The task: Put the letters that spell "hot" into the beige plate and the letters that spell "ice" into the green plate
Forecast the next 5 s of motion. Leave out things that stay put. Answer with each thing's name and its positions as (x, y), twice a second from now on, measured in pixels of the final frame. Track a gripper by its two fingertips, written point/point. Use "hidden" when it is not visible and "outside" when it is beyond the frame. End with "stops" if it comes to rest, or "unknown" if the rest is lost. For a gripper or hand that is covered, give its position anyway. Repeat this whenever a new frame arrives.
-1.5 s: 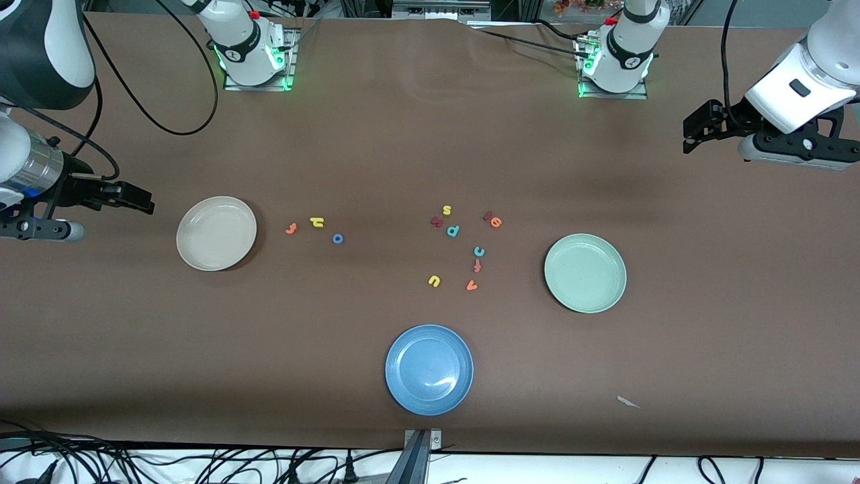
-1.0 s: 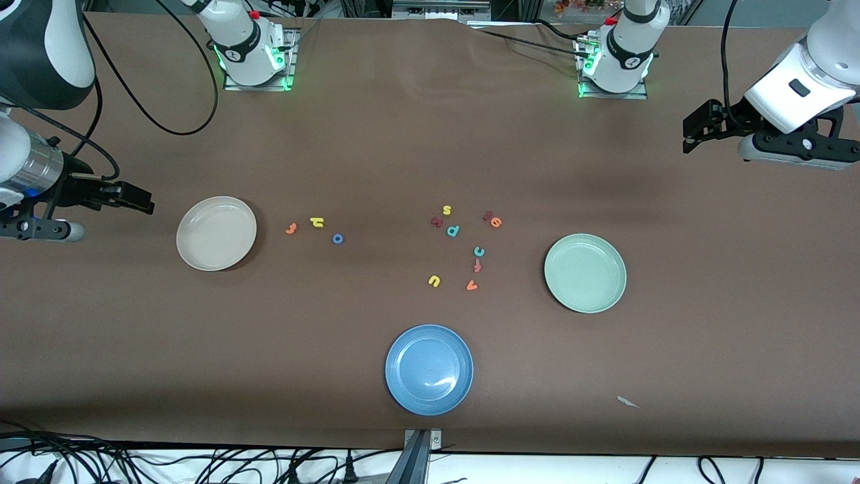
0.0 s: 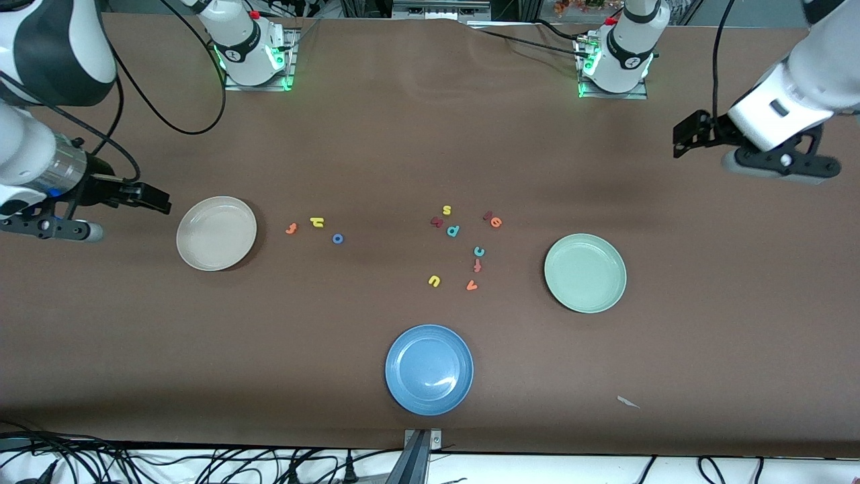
robot's left gripper: (677, 152)/(731, 160) (599, 190)/(644, 204) (526, 234)/(564, 251) (485, 238)/(517, 253) (466, 246)/(492, 259) (466, 239)/(488, 252) (467, 244)/(486, 256) (474, 250)/(483, 255) (508, 255)/(517, 261) (561, 270)/(571, 275) (555, 265)/(579, 276)
robot's right gripper: (120, 204)/(167, 210) (188, 210)/(231, 219) (236, 221)/(272, 233) (258, 223)/(291, 236) (270, 224)/(298, 236) (275, 224)/(301, 234) (280, 223)/(303, 232) (281, 224)/(303, 232) (282, 225)/(304, 234) stops

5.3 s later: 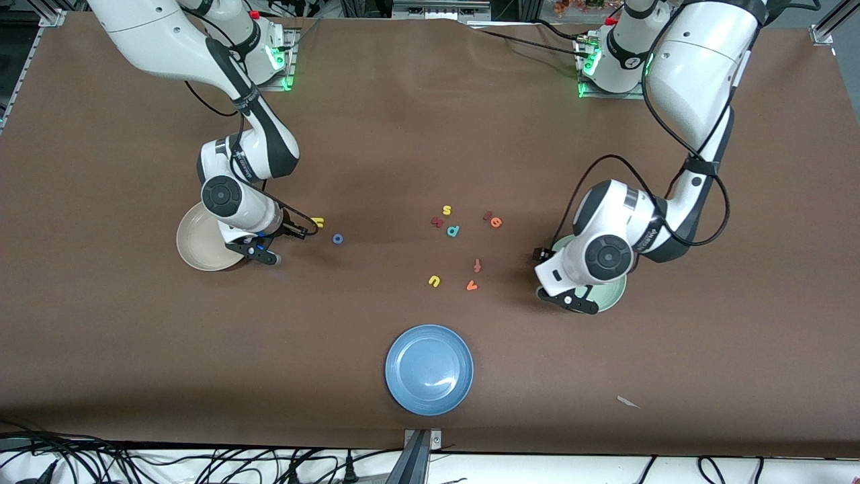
orange letter e: (496, 222) (496, 222) (496, 222) hidden hidden hidden hidden hidden hidden hidden (575, 259)
robot's left gripper: (542, 258)/(578, 268) (501, 247)/(536, 237) (486, 239)/(513, 222) (486, 227)/(500, 216) (487, 224)/(499, 215) (489, 223)/(496, 216) (499, 223)/(508, 217) (550, 245)/(560, 240) (565, 256)/(585, 249) (526, 243)/(561, 240) (489, 217)/(523, 225)
robot's right gripper: (292, 230)/(298, 232) (289, 230)/(295, 232) (246, 233)/(253, 235) (197, 228)/(204, 229) (200, 226)/(208, 226) (185, 229)/(215, 232) (220, 227)/(256, 231) (266, 209)/(293, 232) (303, 204)/(318, 232) (305, 201)/(319, 229) (309, 206)/(323, 233)

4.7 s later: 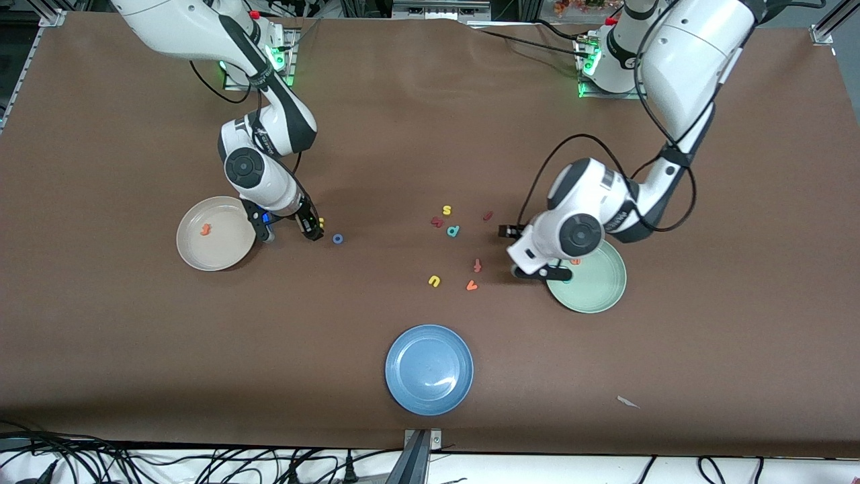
yellow letter h: (317, 222) (317, 222) hidden hidden hidden hidden hidden hidden hidden (220, 227) (220, 227)
dark red letter i: (488, 215) hidden hidden hidden hidden hidden hidden hidden hidden (587, 282) (587, 282)
robot's left gripper: (509, 232)/(544, 234) (479, 206)/(511, 217) (473, 203)/(493, 212) (482, 209)/(492, 214) (493, 211)/(496, 213) (550, 235)/(553, 237) (591, 268)/(595, 270) (592, 279)/(612, 290) (596, 259)/(635, 277) (643, 247)/(689, 261) (680, 227)/(730, 238)
robot's right gripper: (307, 204)/(321, 231) (311, 207)/(323, 232) (316, 216)/(321, 227) (317, 216)/(321, 224) (282, 212)/(288, 220) (223, 218)/(232, 223) (212, 221)/(222, 224) (209, 222)/(226, 226) (228, 232)/(266, 235) (299, 235)/(335, 236) (319, 239)/(351, 238)

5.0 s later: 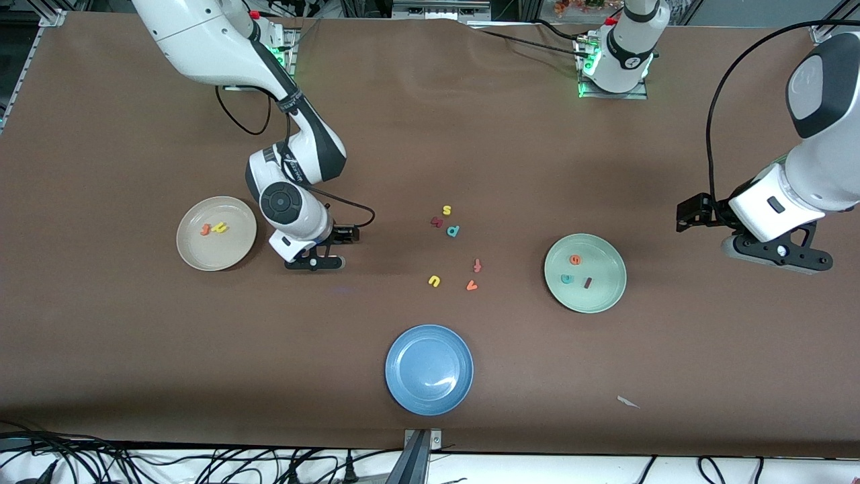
robot's left gripper: (679, 227)/(730, 238) (699, 220)/(751, 230) (713, 207)/(768, 215) (711, 206)/(766, 214) (705, 202)/(759, 211) (706, 199)/(760, 208) (701, 199)/(755, 208) stops
robot's right gripper: (319, 239)/(351, 238) (323, 238)/(350, 238) (327, 239)/(346, 239) (330, 239)/(345, 239) (332, 240)/(342, 239) (324, 240)/(334, 240) (256, 226)/(267, 227) (224, 217)/(235, 217) (215, 220)/(242, 220) (162, 221)/(206, 222) (114, 204)/(165, 206)

